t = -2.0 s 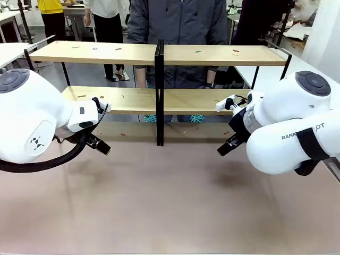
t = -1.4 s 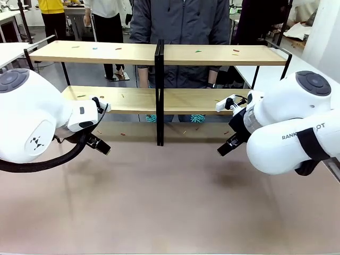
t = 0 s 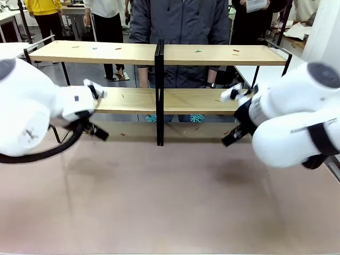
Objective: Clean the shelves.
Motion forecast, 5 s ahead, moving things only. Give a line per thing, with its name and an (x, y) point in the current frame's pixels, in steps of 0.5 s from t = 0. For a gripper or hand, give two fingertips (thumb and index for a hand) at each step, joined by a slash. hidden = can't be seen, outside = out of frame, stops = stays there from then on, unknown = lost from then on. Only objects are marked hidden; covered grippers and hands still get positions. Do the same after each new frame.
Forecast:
turquoise microfiber duster: (151, 106) (151, 106) (151, 105) (159, 84) (173, 31) (172, 4) (159, 0) (145, 0) (131, 4) (131, 11) (129, 15)
hand on the left: (150, 103)/(146, 108) (150, 103)/(146, 108) (150, 102)/(146, 108) (163, 78)/(161, 88) (175, 24)/(177, 31) (170, 0)/(170, 3) (157, 0)/(150, 1) (153, 1)/(138, 3) (151, 11)/(135, 13) (151, 15)/(138, 14) (149, 17)/(151, 9)
robot's left gripper: (106, 141)/(88, 130) (63, 49)/(33, 32) (31, 45)/(5, 31) (38, 54)/(14, 41) (41, 58)/(15, 47) (39, 48)/(12, 41) (45, 53)/(18, 45) stops
robot's right gripper: (241, 132)/(223, 145) (296, 55)/(268, 73) (296, 57)/(268, 74) (292, 60)/(265, 76) (285, 63)/(259, 80) (277, 68)/(253, 85) (276, 70)/(252, 88) (280, 65)/(251, 79) (272, 80)/(237, 83) (268, 63)/(232, 65) (264, 61)/(229, 63)

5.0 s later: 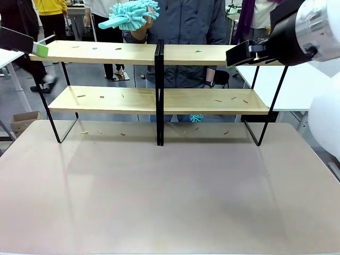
turquoise microfiber duster: (129, 15) (129, 15) (130, 15) (131, 13) (132, 12) (129, 15) (127, 18) (126, 15) (124, 9) hidden hidden
turquoise microfiber duster: (199, 107) (198, 107) (198, 107) (198, 107) (198, 107) (198, 107) (198, 107) (199, 107) (206, 109) (209, 112) (211, 116)
hand on the left: (149, 17)/(151, 9) (148, 17)/(151, 9) (149, 17)/(151, 8) (150, 16)/(152, 7) (149, 15)/(152, 6) (147, 16)/(149, 7) (146, 19)/(148, 10) (146, 19)/(149, 10) (154, 16)/(135, 20) (155, 50)/(137, 56) (154, 92)/(145, 98)
hand on the right: (202, 102)/(205, 108) (202, 102)/(205, 108) (202, 102)/(205, 108) (202, 102)/(205, 108) (202, 102)/(205, 108) (202, 102)/(205, 108) (202, 102)/(205, 108) (203, 102)/(206, 108) (209, 105)/(212, 111) (209, 110)/(213, 116) (207, 115)/(212, 120)
robot's left gripper: (45, 53)/(18, 45) (45, 53)/(18, 45) (58, 55)/(40, 51) (68, 12)/(68, 34) (86, 3)/(84, 34) outside/(115, 31) (118, 5)/(118, 24) (119, 9)/(119, 23) (117, 11)/(117, 15) outside outside

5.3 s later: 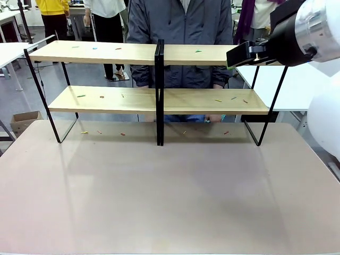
turquoise microfiber duster: hidden hidden hidden (24, 120) (25, 136) (35, 187) (102, 174) (114, 166) (150, 187) (184, 172) (188, 169)
turquoise microfiber duster: (212, 118) (199, 116) (179, 96) (154, 33) (136, 14) (114, 27) (71, 28) (41, 46) (54, 16) (112, 39) hidden
small pale green stick: (75, 47) (75, 47) (75, 47) (75, 47) (75, 47) (75, 47) hidden hidden (66, 168) hidden hidden
hand on the left: (154, 118)/(150, 123) (167, 117)/(162, 120) (166, 87)/(163, 92) (149, 32)/(144, 37) (133, 9)/(124, 16) (108, 9)/(97, 19) (63, 7)/(50, 16) (39, 20)/(21, 24) (43, 7)/(30, 10) (95, 39)/(86, 45) (130, 92)/(126, 98)
hand on the right: (206, 118)/(212, 123) (202, 116)/(208, 120) (210, 113)/(214, 118) (215, 108)/(218, 115) (210, 105)/(212, 111) (205, 105)/(207, 111) (203, 106)/(205, 111) (202, 105)/(204, 111) (201, 106)/(204, 111) (200, 107)/(202, 113) (200, 111)/(201, 116)
robot's left gripper: outside outside outside outside outside outside (75, 173)/(73, 172) (91, 179)/(88, 178) (130, 209)/(127, 207) (178, 187)/(174, 186) (181, 187)/(177, 186)

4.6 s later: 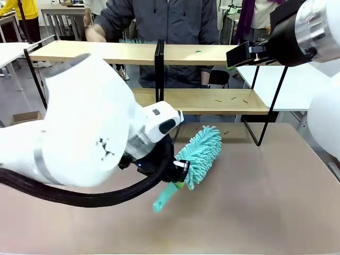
turquoise microfiber duster: (190, 167) (188, 170) (179, 157) (175, 149) (179, 145) (183, 141) (205, 146) (220, 153) (222, 166) (218, 183) (199, 180)
turquoise microfiber duster: (125, 47) hidden hidden hidden hidden (131, 48) (113, 59) (86, 83) (70, 99) (89, 73) (108, 73)
small green stick: hidden hidden hidden (81, 96) (81, 96) (81, 96) hidden hidden hidden (39, 159) (39, 159)
small red stick: hidden hidden hidden hidden hidden (102, 97) hidden hidden hidden (44, 163) (44, 163)
hand on the left: (108, 48)/(99, 54) (136, 103)/(132, 108) (135, 115)/(131, 121) (134, 104)/(130, 109) (130, 72)/(124, 76) (125, 40)/(118, 43) (112, 45)/(103, 48) (100, 57)/(91, 61) (97, 66)/(89, 72) (107, 57)/(98, 63) (118, 58)/(110, 64)
hand on the right: (200, 107)/(202, 113) (200, 112)/(201, 117) (202, 118)/(205, 123) (203, 115)/(206, 121) (206, 110)/(208, 116) (208, 105)/(211, 110) (206, 104)/(209, 110) (204, 103)/(207, 109) (204, 103)/(206, 109) (205, 103)/(207, 109) (207, 103)/(210, 109)
robot's left gripper: (180, 186)/(176, 185) (180, 186)/(176, 186) (176, 173)/(172, 173) (179, 161)/(175, 161) (179, 152)/(176, 153) (187, 158)/(184, 158) (211, 156)/(208, 157) (224, 168)/(221, 168) (200, 182)/(197, 180) (191, 192)/(190, 190) (188, 194)/(187, 192)

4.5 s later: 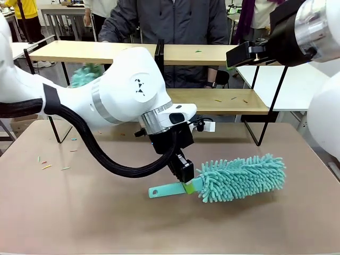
turquoise microfiber duster: (218, 183) (199, 180) (181, 177) (162, 174) (144, 171) (125, 168) hidden hidden hidden hidden hidden
turquoise microfiber duster: (89, 73) (108, 73) (126, 74) (144, 74) (163, 74) (181, 74) (200, 76) (219, 80) (237, 83) (247, 84) (244, 80)
small yellow stick: (218, 101) (218, 101) (218, 101) (218, 101) (218, 101) (218, 101) hidden hidden hidden hidden (271, 137)
small pale green stick: (234, 98) (234, 98) (234, 98) (234, 98) (234, 98) (234, 98) hidden hidden hidden hidden (272, 133)
hand on the left: (107, 57)/(98, 63) (118, 58)/(110, 64) (129, 59)/(122, 65) (140, 60)/(134, 66) (151, 61)/(146, 67) (162, 62)/(158, 69) (180, 63)/(175, 69) (203, 64)/(197, 70) (225, 64)/(218, 70) (233, 65)/(227, 71) (225, 64)/(218, 70)
hand on the right: (205, 103)/(207, 109) (207, 103)/(210, 109) (210, 104)/(213, 110) (213, 104)/(215, 110) (215, 105)/(218, 111) (218, 105)/(220, 111) outside outside outside outside (228, 103)/(231, 108)
robot's left gripper: (191, 192)/(190, 190) (188, 194)/(187, 192) (132, 208)/(130, 207) (125, 210)/(123, 209) (125, 210)/(123, 209) (111, 213)/(110, 212) (39, 150)/(39, 151) outside outside stops

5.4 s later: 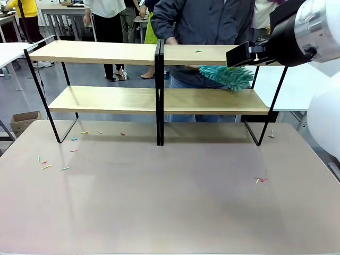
turquoise microfiber duster: hidden (0, 19) (0, 20) (88, 0) (133, 0) (178, 0) (182, 9) (184, 25) (186, 40) (200, 47) (199, 53)
turquoise microfiber duster: (219, 74) (173, 88) (147, 115) (141, 120) (137, 107) (133, 95) (106, 107) (81, 116) (95, 112) (125, 109) hidden
small yellow stick: (84, 133) (84, 133) (84, 133) (84, 133) (84, 133) (84, 133) hidden hidden (70, 131) stops
small orange stick: (99, 132) (99, 132) (99, 132) (99, 132) (99, 132) (99, 132) hidden hidden (64, 129) stops
small red stick: (123, 134) (123, 134) (123, 134) (123, 134) (123, 134) (123, 134) hidden hidden (64, 132) stops
small green stick: (198, 52) (198, 52) (198, 52) (198, 52) (198, 52) (198, 52) (198, 52) (198, 52) hidden hidden (211, 162)
hand on the left: (199, 65)/(193, 68) (157, 79)/(154, 84) (144, 105)/(140, 110) (142, 116)/(138, 120) (137, 95)/(131, 100) (131, 74)/(125, 80) (121, 81)/(114, 86) (110, 87)/(104, 91) (119, 87)/(112, 91) (137, 88)/(129, 92) (145, 105)/(141, 110)
hand on the right: outside (221, 109)/(220, 116) (208, 112)/(208, 117) (206, 113)/(206, 118) (204, 107)/(206, 112) (203, 101)/(206, 107) (206, 101)/(209, 107) (209, 101)/(212, 107) (209, 101)/(212, 107) (209, 103)/(211, 109) (209, 109)/(210, 114)
robot's left gripper: outside outside outside outside outside outside (195, 3)/(192, 6) (185, 31)/(181, 34) (177, 52)/(174, 53) (196, 56)/(192, 57) (189, 57)/(186, 59)

